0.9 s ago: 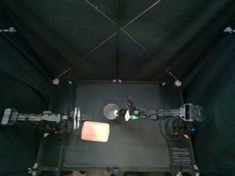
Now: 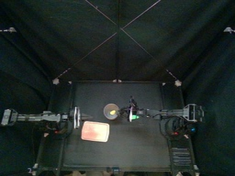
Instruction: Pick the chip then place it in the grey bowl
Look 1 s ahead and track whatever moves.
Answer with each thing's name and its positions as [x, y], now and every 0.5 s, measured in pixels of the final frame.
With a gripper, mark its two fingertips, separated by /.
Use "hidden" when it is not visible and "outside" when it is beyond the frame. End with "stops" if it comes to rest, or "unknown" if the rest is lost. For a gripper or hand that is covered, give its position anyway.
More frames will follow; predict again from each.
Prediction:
left gripper: [93, 117]/[93, 116] [92, 115]/[92, 114] [92, 112]/[92, 111]
right gripper: [117, 111]/[116, 114] [128, 114]/[128, 118] [130, 114]/[130, 117]

